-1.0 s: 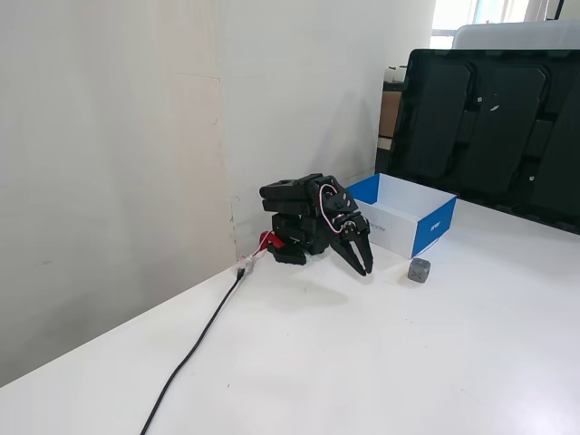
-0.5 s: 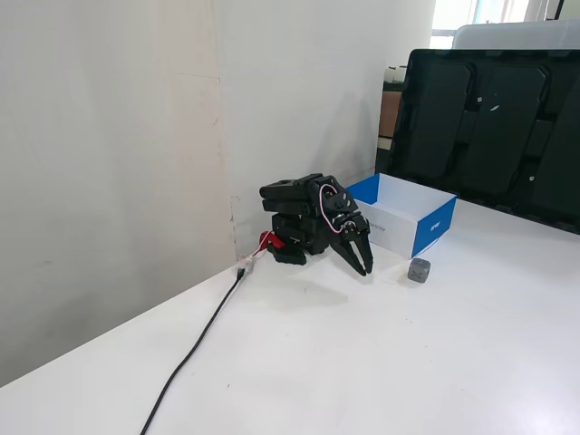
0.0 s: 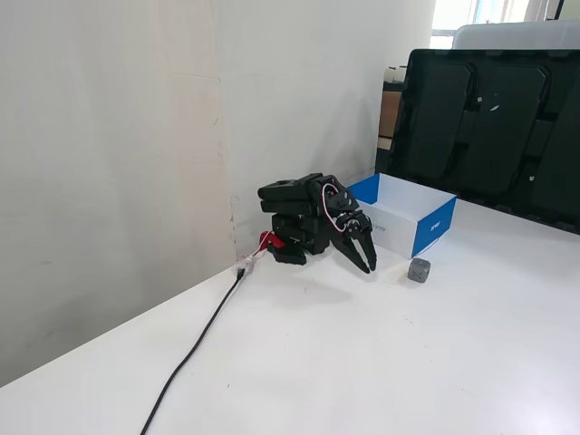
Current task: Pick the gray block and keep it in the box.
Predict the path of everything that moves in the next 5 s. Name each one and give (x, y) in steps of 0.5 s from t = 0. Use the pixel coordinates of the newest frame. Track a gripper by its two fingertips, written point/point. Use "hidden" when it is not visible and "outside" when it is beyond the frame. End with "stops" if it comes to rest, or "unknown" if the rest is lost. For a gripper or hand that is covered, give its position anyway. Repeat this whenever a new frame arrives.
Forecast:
gray block: (419, 270) (419, 270) (419, 270) (419, 270) (419, 270) (419, 270) (419, 270) (412, 238) (405, 198) (397, 158) (413, 192)
black robot gripper: (368, 273)/(373, 270) (369, 272)/(384, 266) (377, 256)/(387, 250) (389, 226)/(394, 222) (393, 227)/(419, 216) (405, 252)/(444, 245) (403, 268)/(445, 268) (398, 240)/(433, 240) (394, 203)/(418, 200) (391, 166)/(404, 160) (401, 182)/(411, 179)

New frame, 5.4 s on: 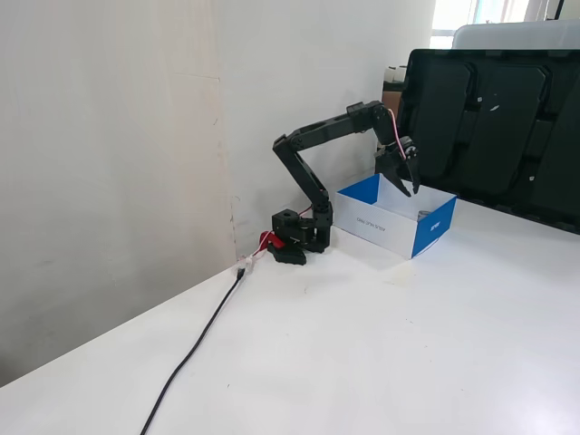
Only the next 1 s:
black robot gripper: (410, 196)/(416, 193) (396, 238)/(402, 234) (385, 263)/(390, 260)

